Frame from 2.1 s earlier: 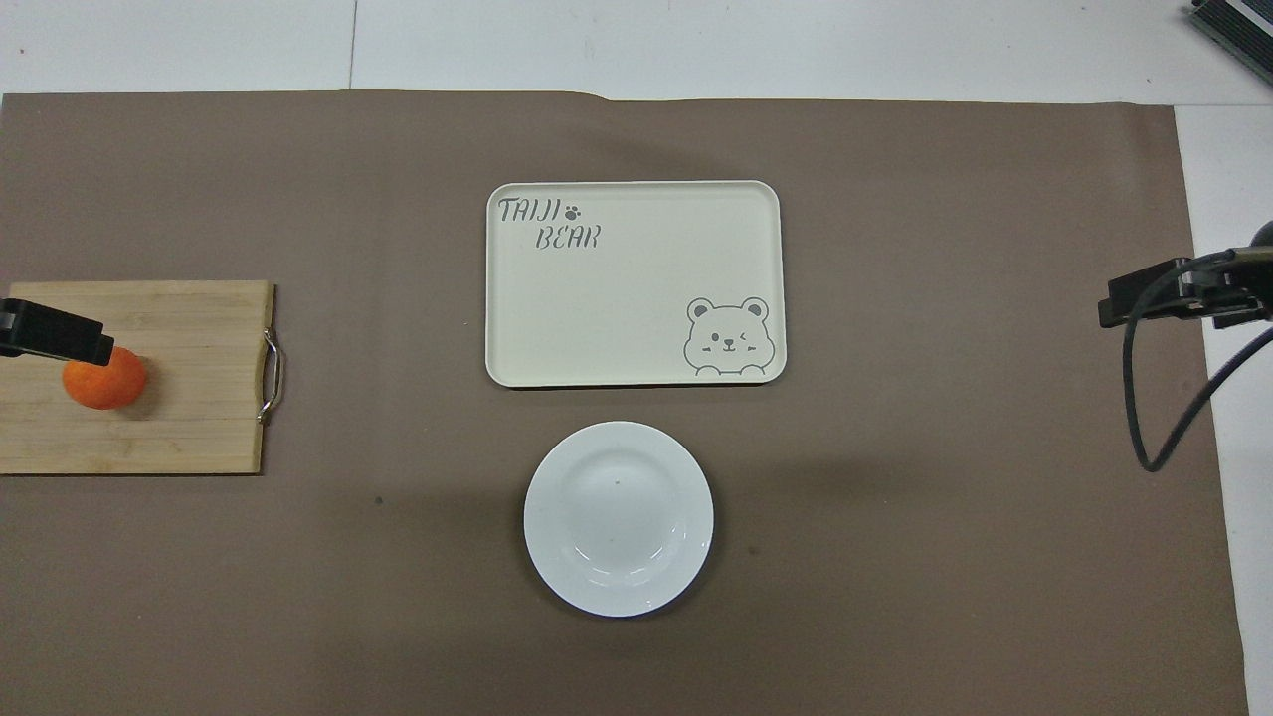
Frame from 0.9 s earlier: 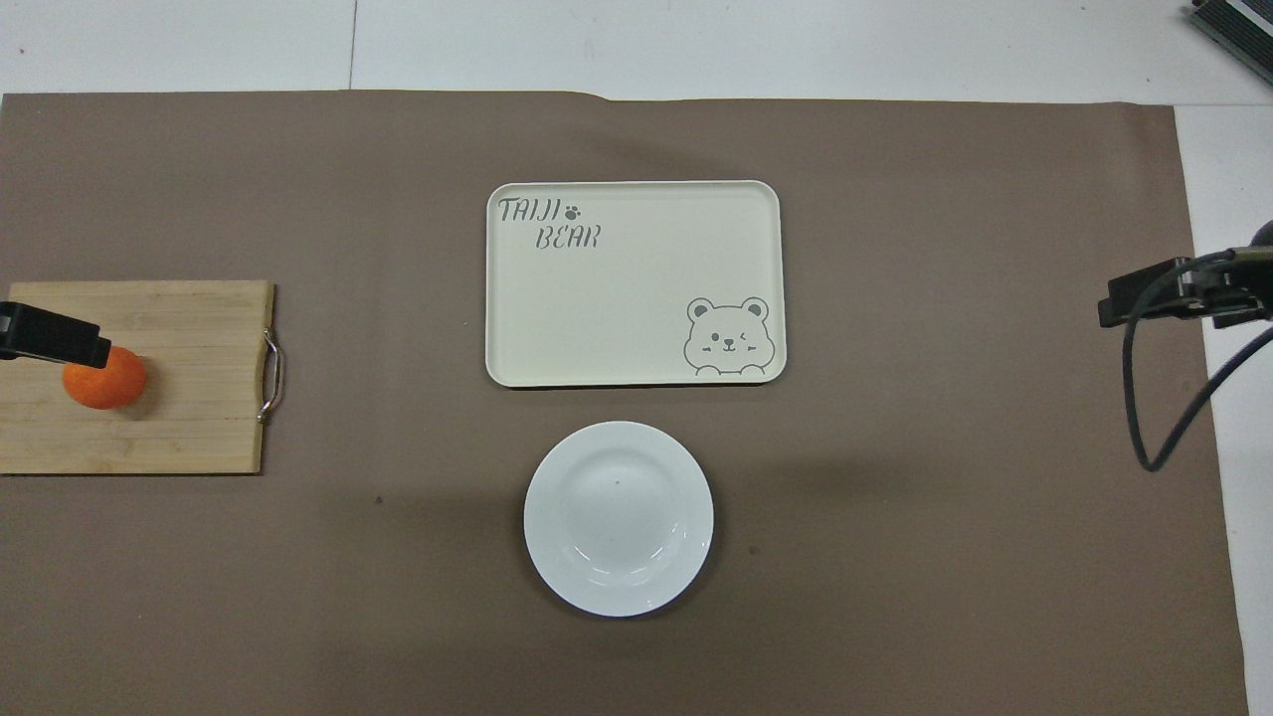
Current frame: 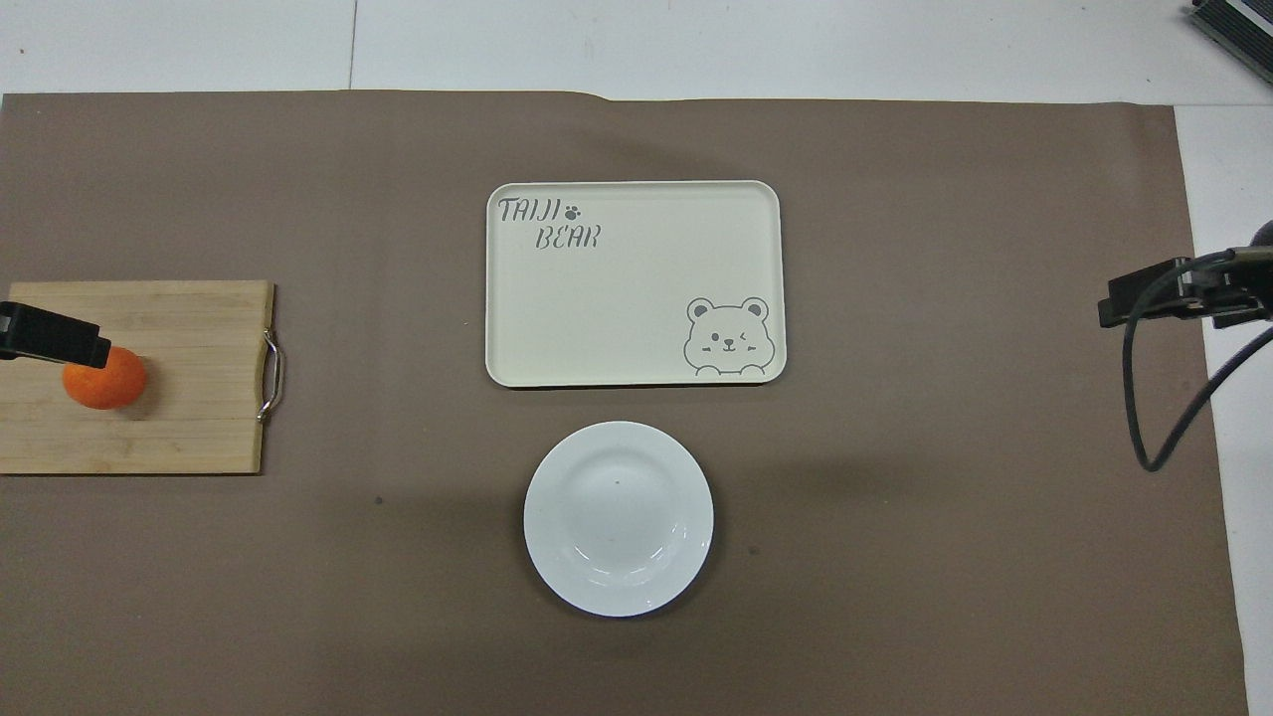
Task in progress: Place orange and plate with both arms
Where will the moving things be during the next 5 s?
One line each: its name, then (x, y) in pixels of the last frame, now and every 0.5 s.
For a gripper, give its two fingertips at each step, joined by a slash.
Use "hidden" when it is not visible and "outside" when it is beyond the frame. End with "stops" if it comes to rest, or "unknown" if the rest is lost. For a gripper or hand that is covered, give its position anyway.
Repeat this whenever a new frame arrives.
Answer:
robot's left gripper: (95, 351)/outside (95, 351)/outside (95, 351)/outside (95, 351)/outside (88, 350)/outside (103, 340)/outside (147, 334)/(51, 326) (128, 340)/(44, 332) (137, 359)/(58, 355) (123, 349)/(42, 346) (134, 355)/(56, 353)

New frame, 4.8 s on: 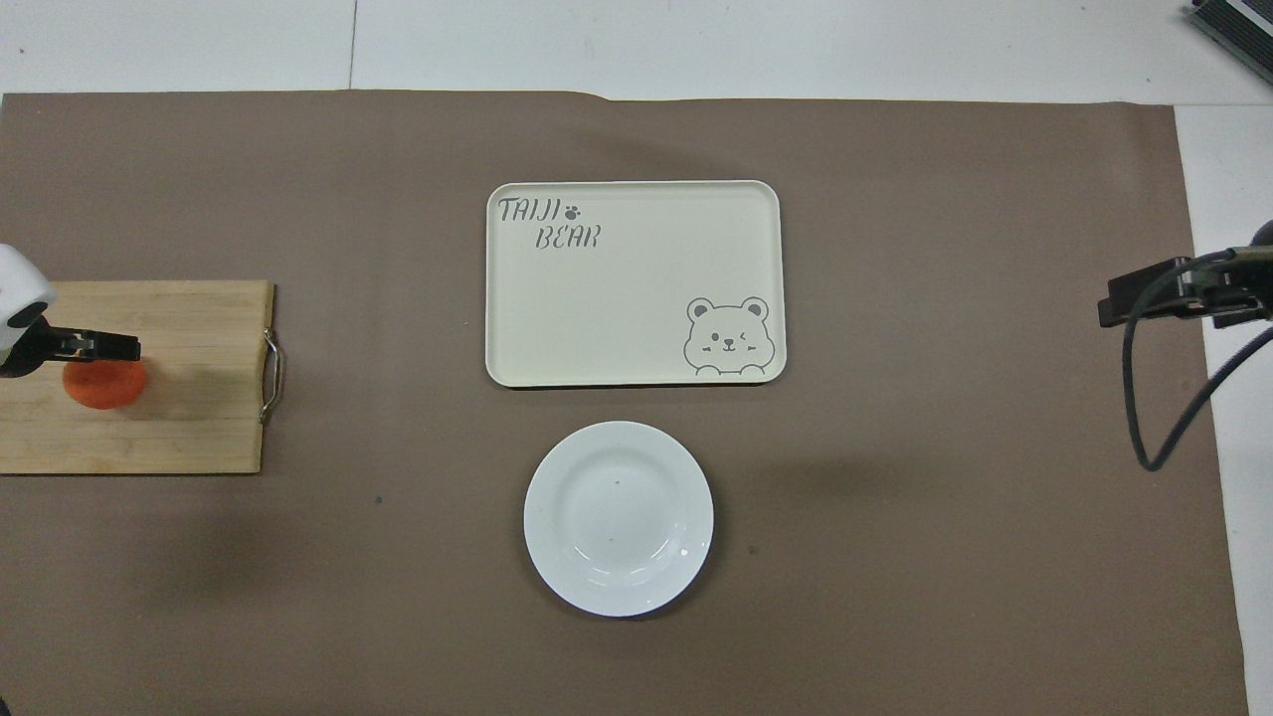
orange: (103, 378) (103, 378) (103, 378) (105, 378) (105, 378) (105, 378) (109, 372) (123, 354) (306, 354) (426, 398) (536, 445)
robot's left gripper: (129, 350)/(49, 347) (135, 357)/(58, 356) (137, 362)/(60, 361) (138, 369)/(61, 368) (137, 372)/(60, 372) (133, 373)/(69, 373) (134, 369)/(70, 368) (157, 351)/(88, 344) (343, 349)/(272, 341) (476, 387)/(406, 374) (571, 439)/(500, 429)

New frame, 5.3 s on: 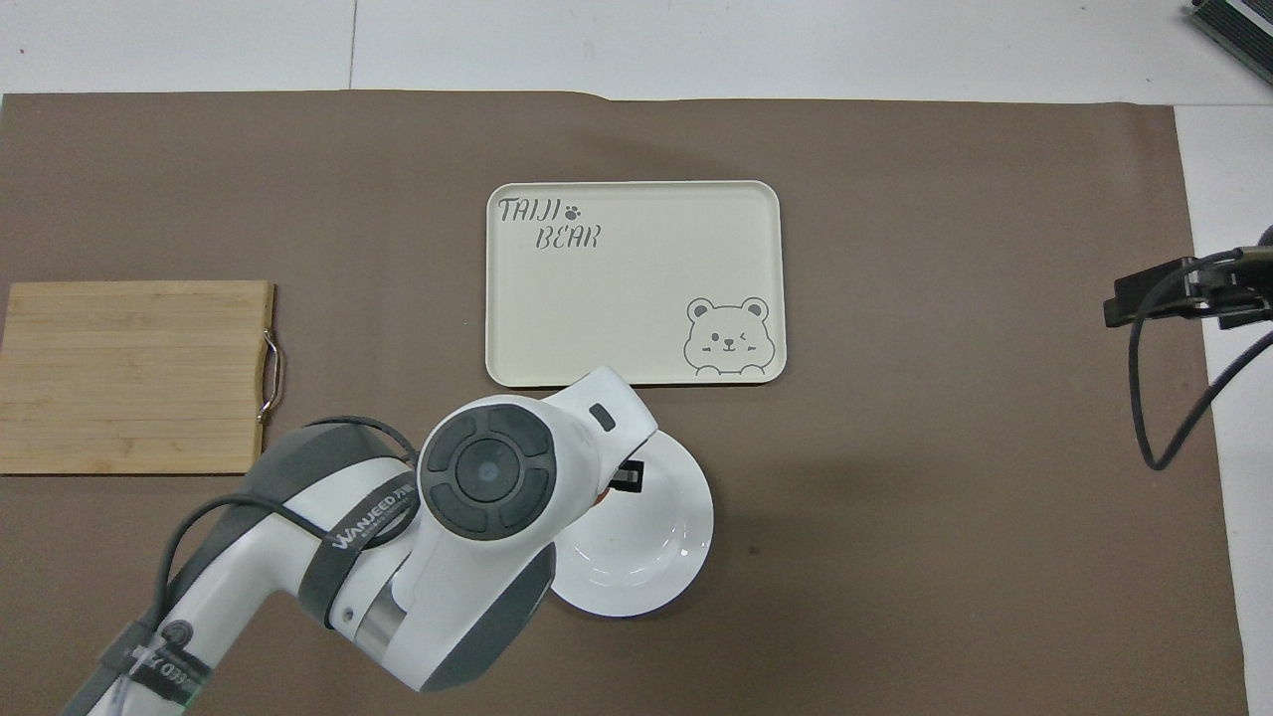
orange: (589, 475) (611, 495) (612, 503) (637, 528) (648, 542) (641, 546) stops
robot's left gripper: (613, 472)/(542, 464) (631, 493)/(565, 486) (628, 494)/(565, 488) (660, 520)/(599, 514) (672, 529)/(611, 523) (677, 519)/(603, 516) (628, 455)/(548, 457) (496, 369)/(406, 374) (335, 341)/(237, 339) (200, 383)/(93, 371) (120, 381)/(11, 372)
robot's right gripper: (1222, 316)/(1115, 313) (1242, 318)/(1135, 313) (1233, 328)/(1127, 323) (1225, 334)/(1121, 329) (1210, 347)/(1108, 342) (1160, 354)/(1065, 355) (1038, 378)/(961, 379) (899, 414)/(836, 416) (828, 455)/(777, 456) (738, 478)/(697, 476) (705, 499)/(672, 499)

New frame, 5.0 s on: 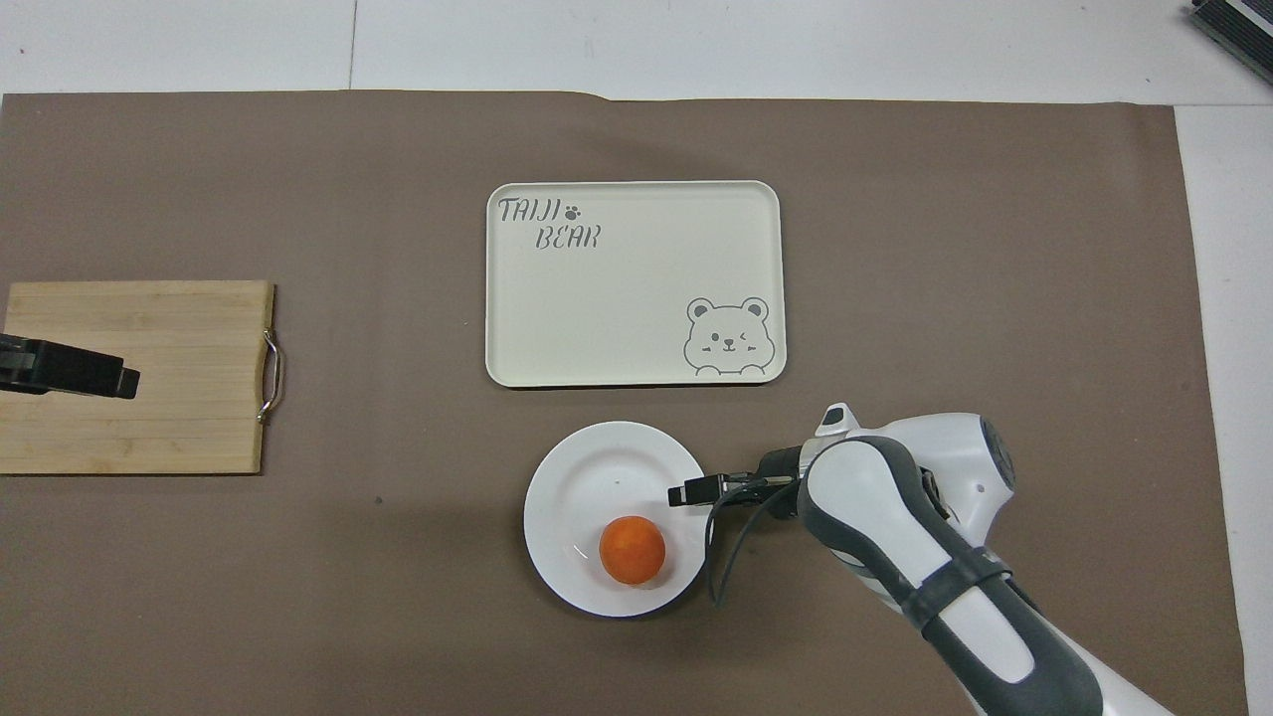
orange: (633, 549) (632, 549) (619, 545) (617, 526) (620, 500) (642, 410) (643, 321) (640, 293) stops
white round plate: (619, 517) (619, 517) (607, 518) (608, 497) (616, 465) (634, 381) (638, 295) (638, 273) stops
robot's left gripper: (126, 382)/(16, 372) (71, 357)/outside (64, 330)/outside (66, 337)/outside (48, 339)/outside stops
robot's right gripper: (705, 498)/(672, 498) (688, 512)/(656, 512) (661, 524)/(654, 524) (666, 517)/(660, 517) (676, 474)/(670, 473) (694, 398)/(689, 396) (694, 313)/(689, 310) (692, 294)/(687, 291) (737, 278)/(702, 258) (847, 262)/(798, 246) (1011, 250)/(939, 260)

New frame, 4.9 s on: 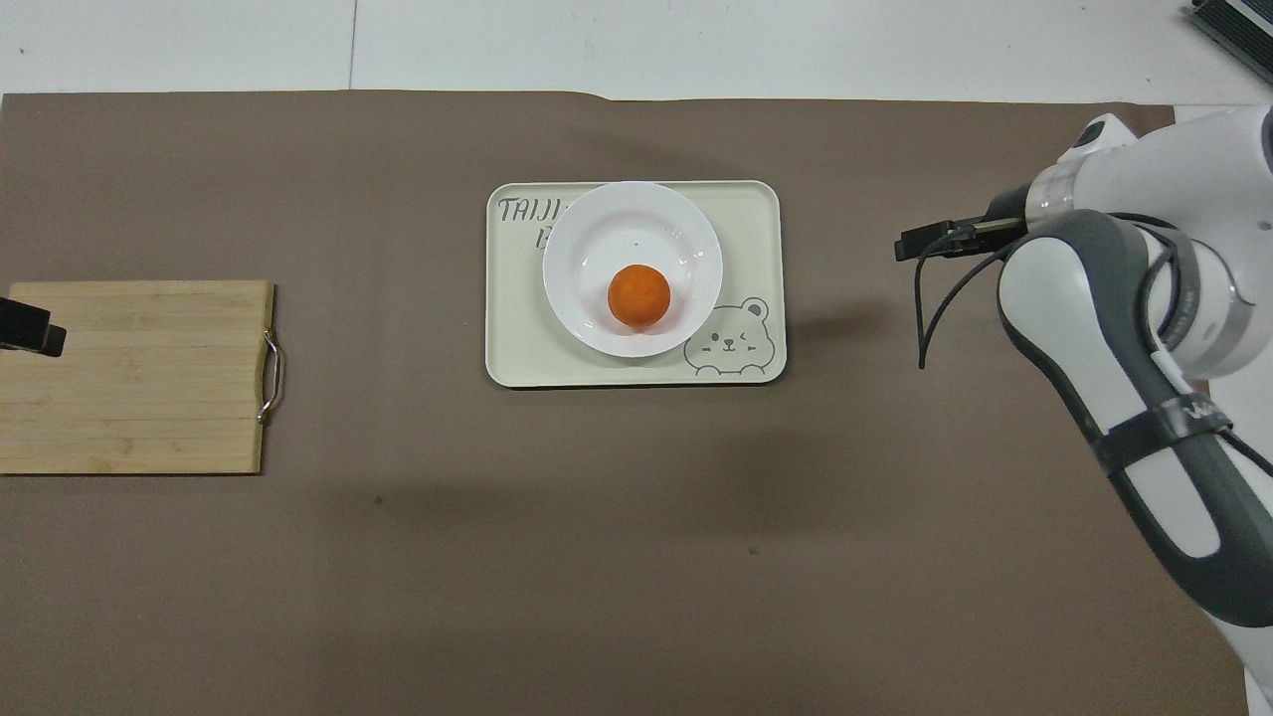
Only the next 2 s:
robot's right gripper: (970, 246)/(902, 252) (1148, 287)/(1056, 296) (1244, 336)/(1132, 339) stops

